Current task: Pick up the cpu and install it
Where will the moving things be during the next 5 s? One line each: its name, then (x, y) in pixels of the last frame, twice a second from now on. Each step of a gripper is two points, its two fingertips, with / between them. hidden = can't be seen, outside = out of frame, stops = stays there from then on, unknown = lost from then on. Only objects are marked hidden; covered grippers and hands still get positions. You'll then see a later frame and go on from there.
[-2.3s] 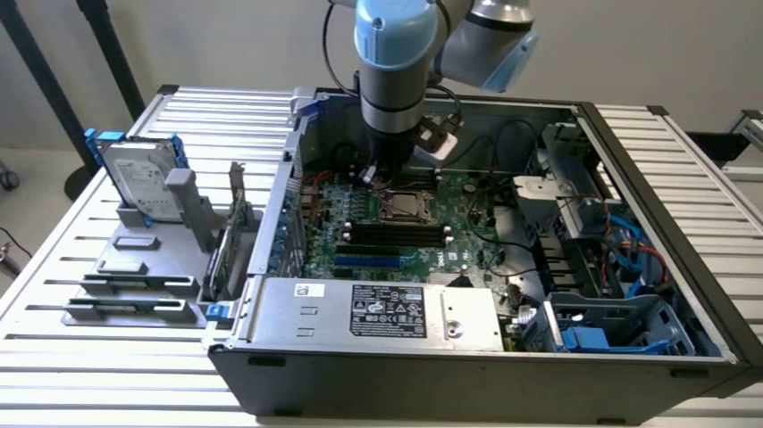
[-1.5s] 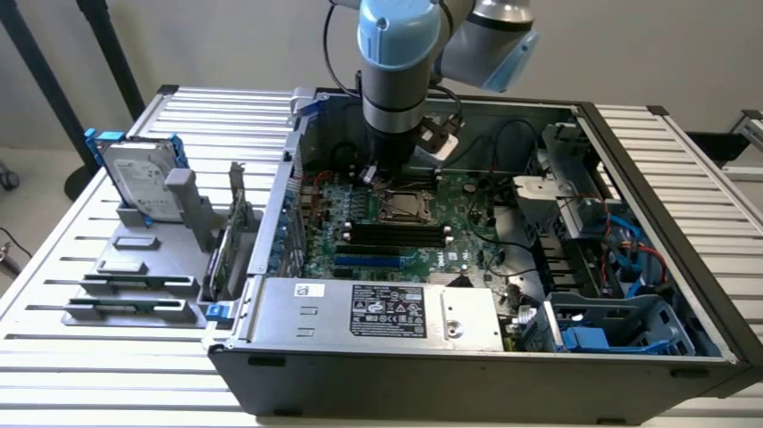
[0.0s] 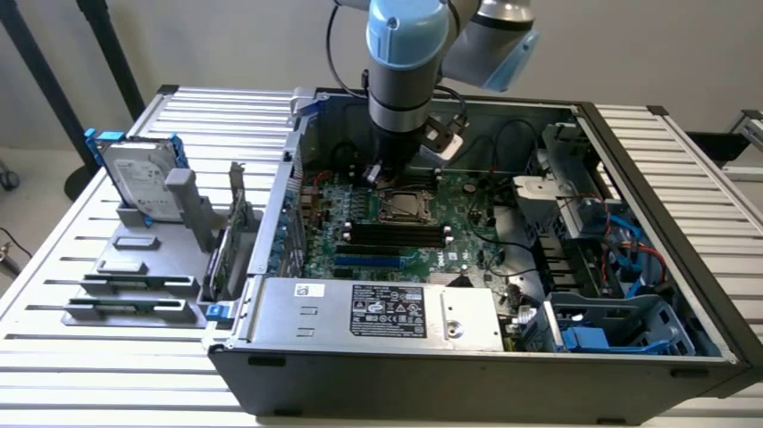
gripper: (392, 184)/(393, 184) (394, 185)/(394, 184) (395, 185)/(395, 185) (397, 186)/(397, 185) (398, 186)/(399, 185) (400, 186)/(400, 186) (403, 186)/(403, 186) (405, 186)/(406, 186) stops

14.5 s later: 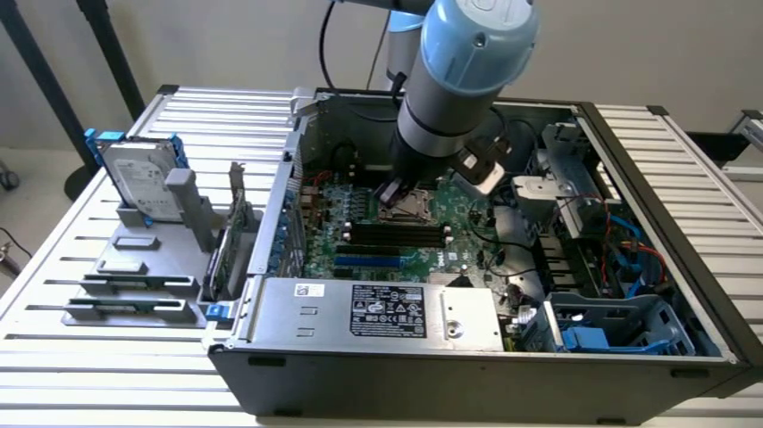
gripper: (401, 195)/(401, 195) (396, 197)/(397, 197) (390, 199)/(390, 199) (386, 199)/(386, 199) (385, 200)/(385, 200) (384, 203)/(384, 203) (381, 205)/(381, 205) (378, 206)/(378, 206) stops

